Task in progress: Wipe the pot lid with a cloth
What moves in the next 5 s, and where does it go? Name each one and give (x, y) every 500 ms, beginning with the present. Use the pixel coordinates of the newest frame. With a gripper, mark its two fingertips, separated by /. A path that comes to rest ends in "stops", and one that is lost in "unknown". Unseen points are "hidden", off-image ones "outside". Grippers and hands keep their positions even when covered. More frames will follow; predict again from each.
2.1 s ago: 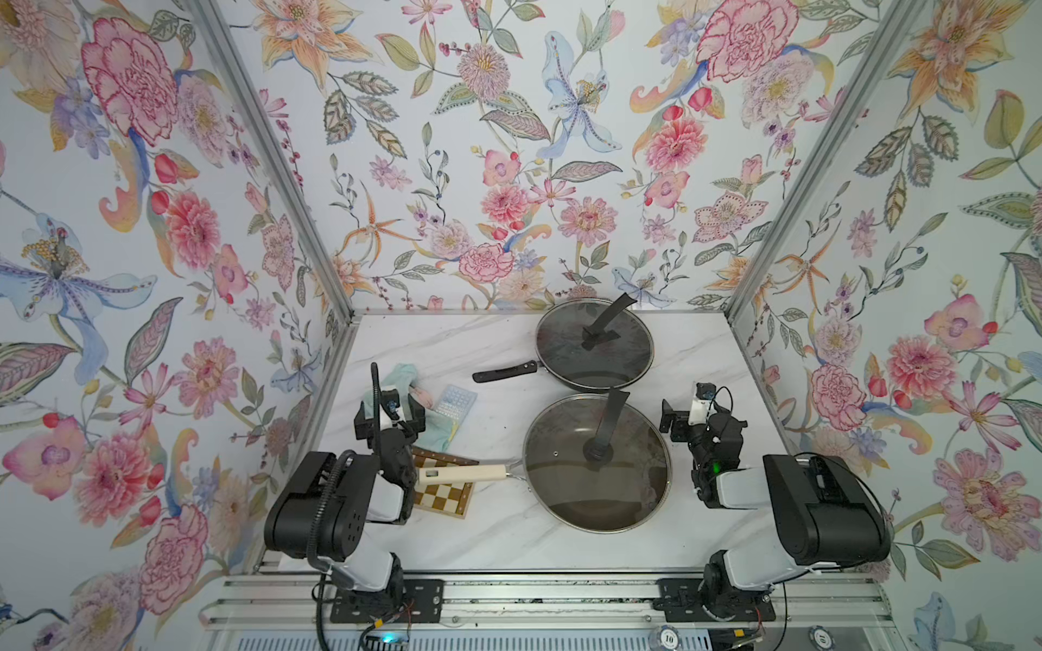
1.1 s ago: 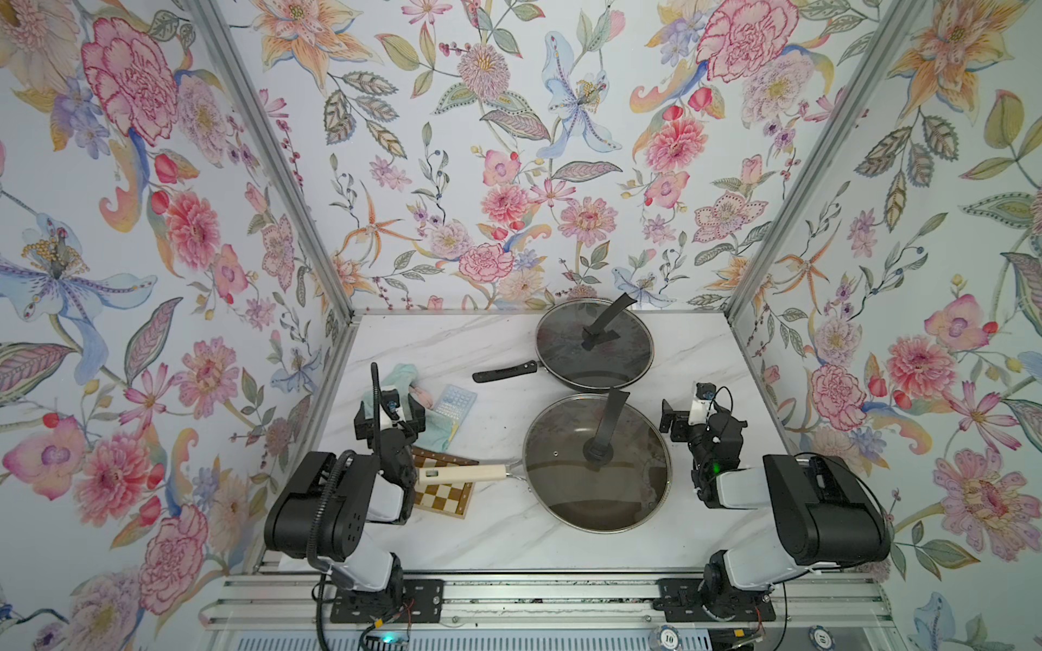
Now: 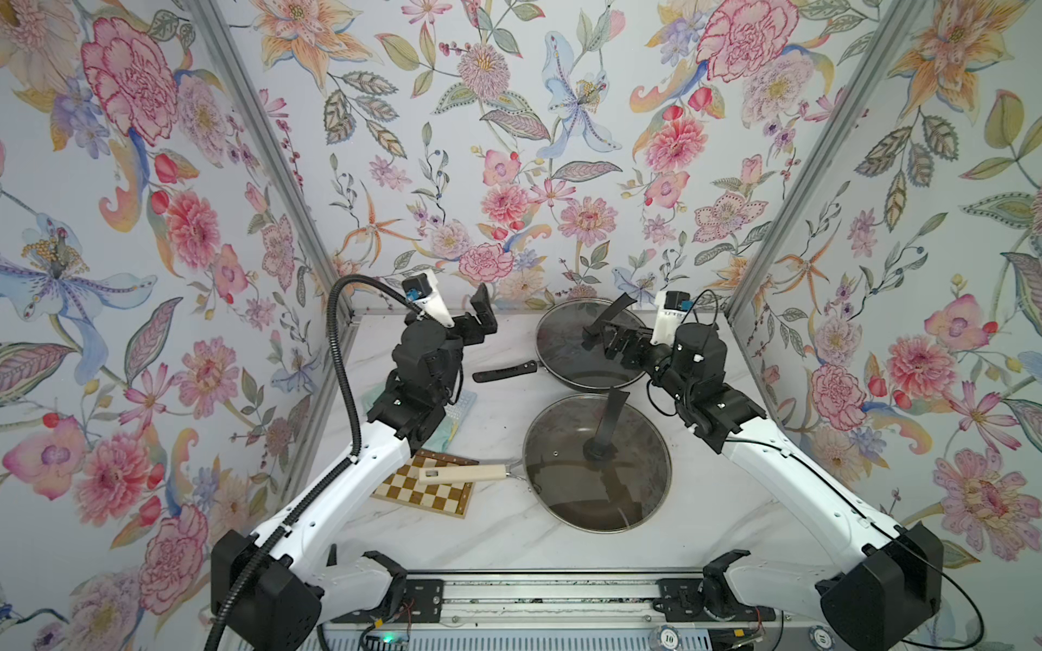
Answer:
large glass pot lid: (597, 461) (597, 461) (597, 461) (597, 461) (597, 461) (598, 460) (601, 457) (615, 433) (632, 408) (629, 401) (609, 389)
mint green cloth: (404, 407) (404, 407) (404, 407) (404, 407) (404, 407) (404, 407) (404, 407) (404, 407) (404, 406) (402, 396) (419, 373)
robot's left gripper: (440, 297)/(486, 288) (460, 319)/(500, 307) (397, 354)/(440, 341) (376, 381)/(421, 363) (378, 405)/(421, 385) (376, 409)/(419, 389) (372, 415)/(416, 395) (373, 425)/(412, 408) (390, 428)/(414, 419) (404, 415)/(407, 414) (417, 323)/(418, 323)
robot's right gripper: (601, 324)/(637, 330) (593, 329)/(626, 343) (590, 365)/(633, 373) (585, 433)/(631, 438) (593, 440)/(634, 449) (589, 430)/(619, 438) (595, 428)/(609, 432) (616, 384)/(631, 389) (632, 369)/(648, 373) (626, 367)/(641, 371) (619, 346)/(623, 355)

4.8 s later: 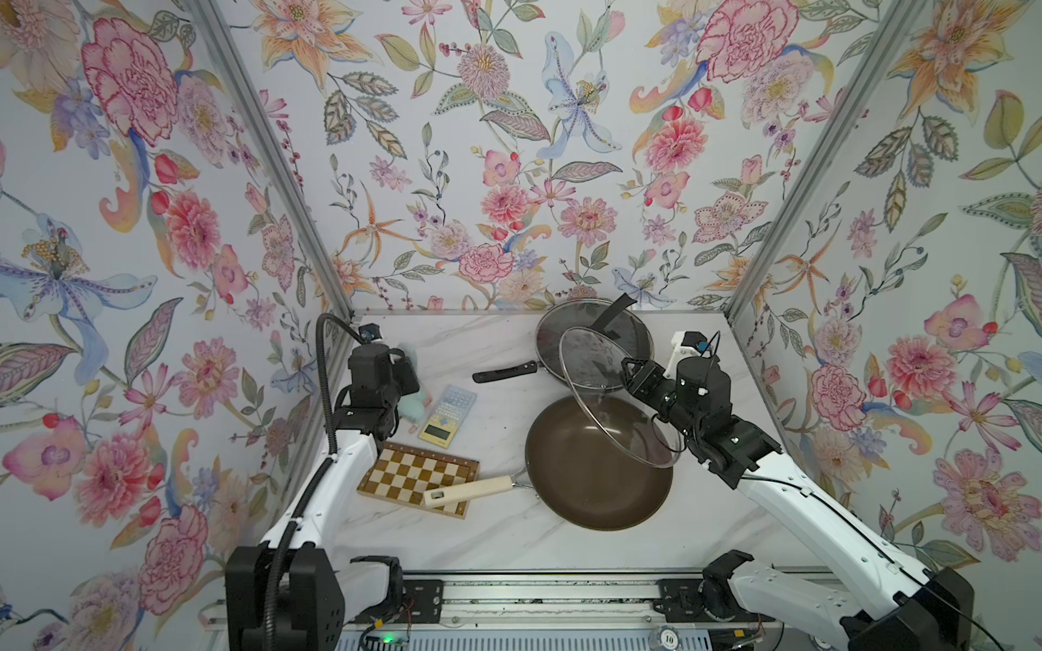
large glass pot lid: (620, 397) (592, 376) (564, 355) (546, 339) (542, 333) (538, 327) (541, 318) (546, 316) (561, 312) stops
mint green cloth: (399, 382) (450, 358) (502, 334) (534, 316) (538, 309) (541, 302) (559, 347) (531, 325) (577, 326) (559, 326) (515, 328)
robot's left gripper: (399, 363)/(400, 363) (496, 334)/(497, 335) (573, 333)/(574, 334) (494, 270)/(495, 270) (542, 338)/(543, 339) (558, 270)/(559, 271) (550, 334)/(551, 334) (510, 277)/(511, 278) (606, 322)/(607, 323) (518, 223)/(519, 223) (479, 299)/(480, 299)
robot's right gripper: (624, 360)/(633, 366) (587, 326)/(584, 336) (547, 308)/(541, 318) (534, 315)/(527, 325) (551, 275)/(541, 284) (531, 297)/(523, 306) (538, 293)/(529, 302) (538, 293)/(529, 302) (559, 284)/(551, 293) (535, 302)/(527, 311) (544, 294)/(536, 303)

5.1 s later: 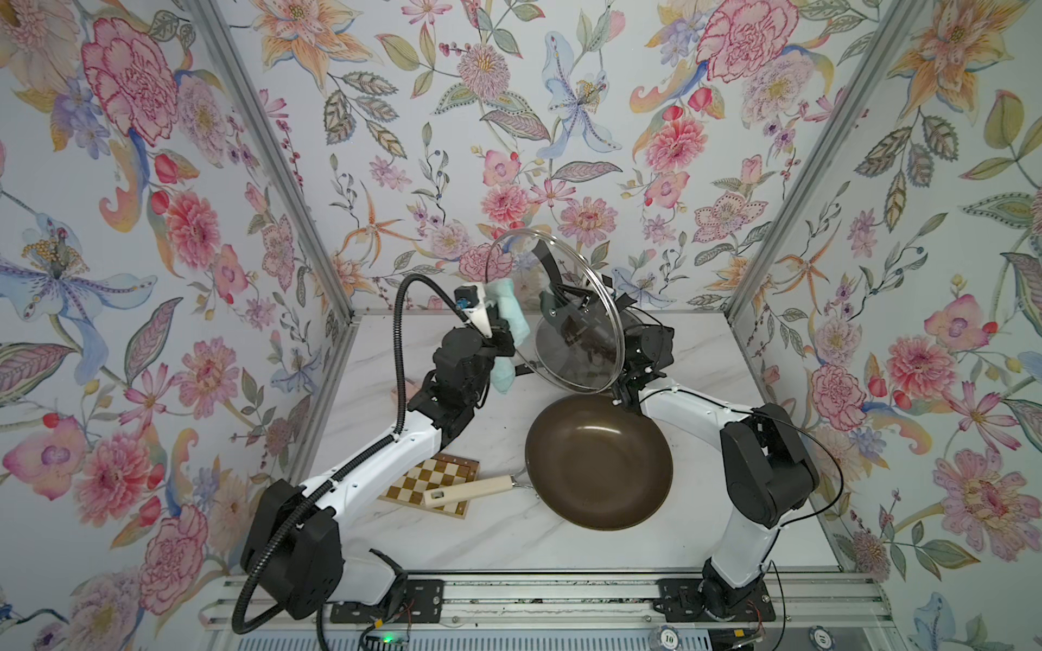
large glass pot lid: (555, 311) (567, 303) (560, 309) (574, 304) (583, 327) (579, 328) (589, 320) (602, 314) (609, 340) (614, 385) (620, 366)
mint green cloth: (506, 329) (593, 345) (612, 339) (592, 368) (548, 328) (541, 315) (550, 322) (571, 336) (586, 342) (592, 335) (589, 354)
robot's left gripper: (502, 307)/(503, 307) (604, 322)/(605, 323) (612, 321)/(613, 322) (588, 372)/(589, 373) (550, 296)/(552, 296) (549, 292)/(550, 293) (503, 280)/(504, 280) (570, 319)/(571, 319) (608, 343)/(609, 344) (588, 300)/(589, 300) (563, 338)/(564, 339)
robot's right gripper: (550, 284)/(541, 293) (564, 271)/(555, 280) (555, 280)/(547, 289) (562, 273)/(554, 281) (594, 289)/(588, 294) (565, 290)/(562, 297) (607, 298)/(618, 302) (591, 281)/(606, 283) (632, 265)/(645, 270) (614, 342)/(628, 337) (609, 329)/(624, 328)

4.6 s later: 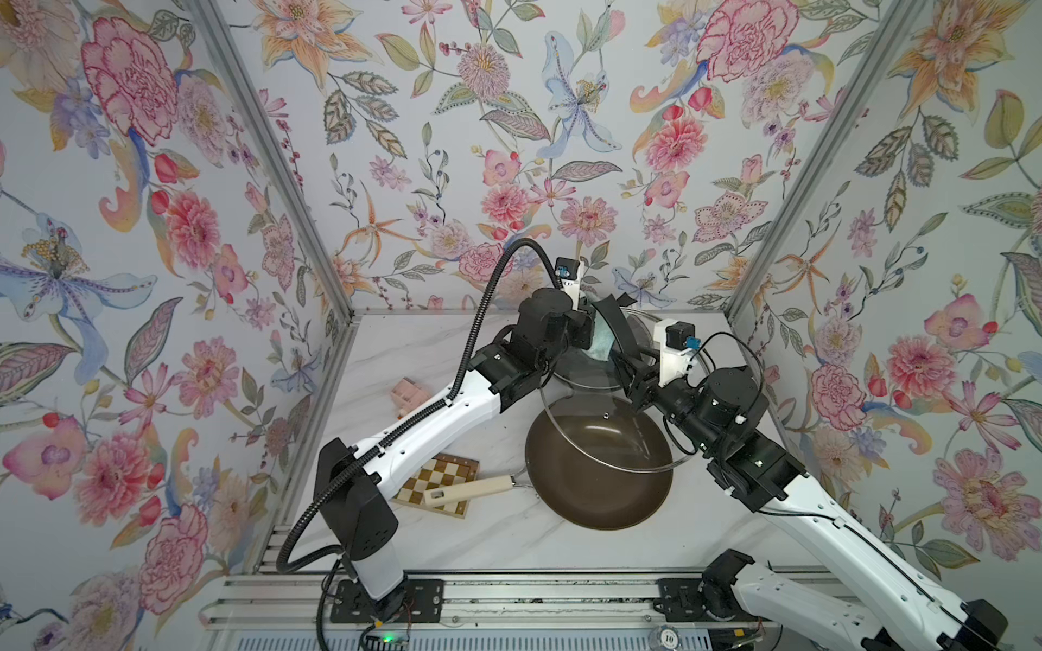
large glass pot lid: (615, 394) (621, 359) (621, 356) (616, 374) (610, 381) (604, 385) (607, 379) (612, 370) (618, 361) (610, 322) (598, 275)
mint green cloth: (593, 334) (588, 359) (585, 354) (583, 329) (593, 310) (605, 292) (584, 288) (555, 288) (527, 288) (537, 282) (558, 275)
robot's left gripper: (583, 300)/(584, 300) (564, 350)/(565, 351) (597, 356)/(598, 356) (583, 309)/(584, 310) (535, 290)/(536, 290) (580, 242)/(581, 243) (633, 305)/(633, 306) (570, 301)/(570, 301) (498, 260)/(499, 260) (577, 311)/(578, 311) (590, 305)/(591, 305)
robot's right gripper: (613, 351)/(626, 345) (613, 323)/(627, 324) (609, 307)/(624, 309) (606, 337)/(621, 334) (604, 353)/(618, 345) (574, 370)/(583, 357) (551, 375)/(559, 361) (572, 371)/(583, 359) (621, 328)/(637, 328) (620, 285)/(629, 294) (632, 254)/(634, 265)

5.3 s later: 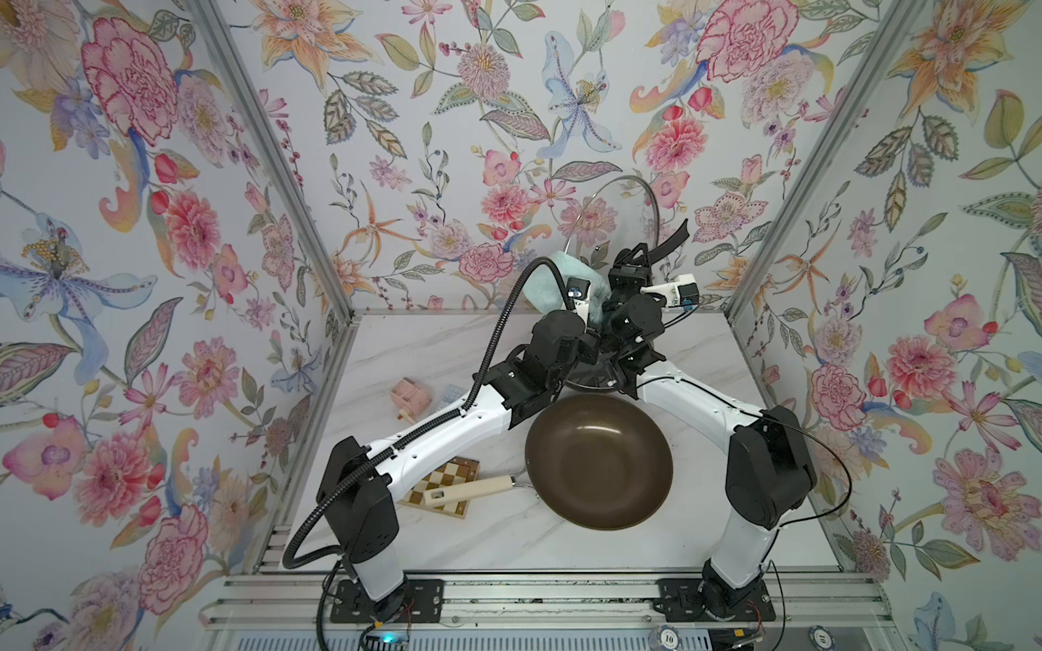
large glass pot lid: (609, 252) (617, 228) (633, 332) (620, 395) (607, 459) (602, 459) stops
mint green cloth: (567, 286) (555, 322) (414, 299) (444, 316) (474, 332) (474, 332) (474, 332) (474, 332) (474, 332) (477, 332) (484, 329)
robot's left gripper: (587, 315)/(588, 315) (566, 350)/(567, 351) (444, 295)/(446, 295) (467, 299)/(468, 299) (469, 302)/(470, 303) (469, 303)/(470, 303) (469, 303)/(471, 303) (470, 303)/(471, 303) (470, 304)/(471, 305) (472, 304)/(474, 304) (484, 301)/(485, 301)
robot's right gripper: (643, 242)/(644, 254) (638, 218)/(650, 222) (624, 301)/(641, 298) (591, 416)/(605, 411) (591, 429)/(604, 424) (586, 429)/(599, 424) (583, 427)/(596, 422) (582, 428)/(594, 423) (583, 428)/(595, 423) (567, 392)/(608, 381) (553, 358)/(595, 357)

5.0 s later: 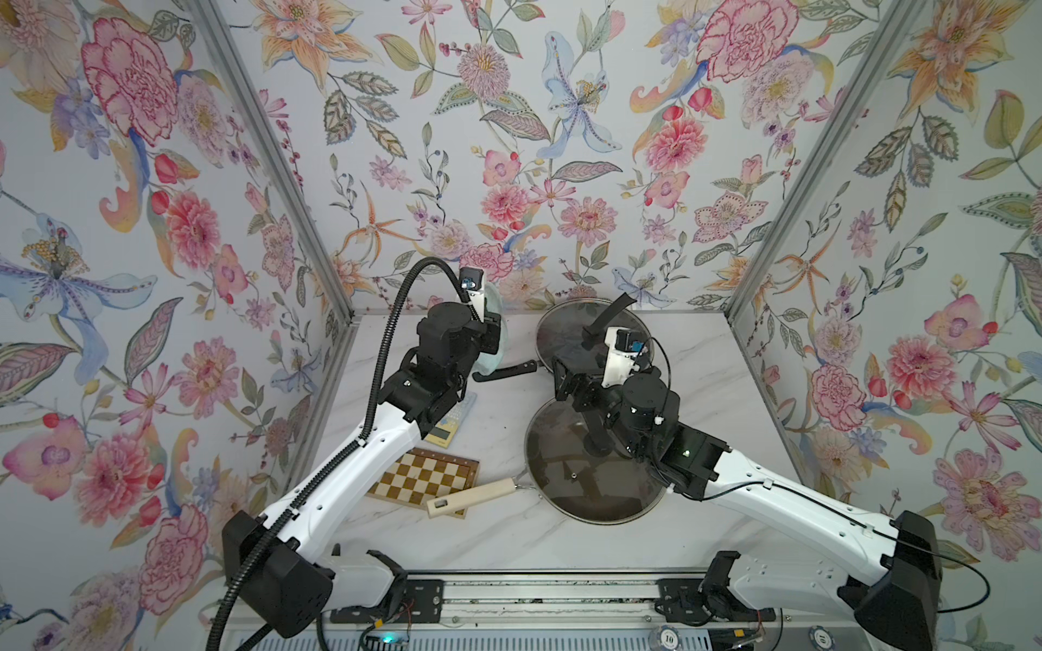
small glass pot lid: (594, 342) (594, 342) (594, 342) (594, 342) (594, 342) (594, 342) (594, 339) (578, 288) (582, 294) (586, 299) (591, 304)
mint green cloth: (484, 329) (490, 314) (502, 298) (506, 299) (495, 301) (487, 301) (480, 317) (474, 321) (525, 331) (576, 341) (596, 320)
robot's left gripper: (484, 301)/(485, 301) (489, 286)/(491, 287) (501, 270)/(502, 271) (504, 273)/(505, 273) (494, 272)/(495, 272) (486, 272)/(487, 272) (478, 292)/(479, 292) (471, 296)/(473, 296) (483, 300)/(484, 301) (561, 310)/(562, 311) (622, 277)/(623, 278)
robot's right gripper: (553, 358)/(595, 357) (543, 333)/(578, 339) (578, 294)/(617, 306) (584, 311)/(614, 326) (589, 323)/(609, 334) (593, 324)/(602, 329) (595, 318)/(604, 325) (580, 268)/(591, 273) (616, 294)/(620, 300) (610, 278)/(604, 285) (589, 284)/(580, 292)

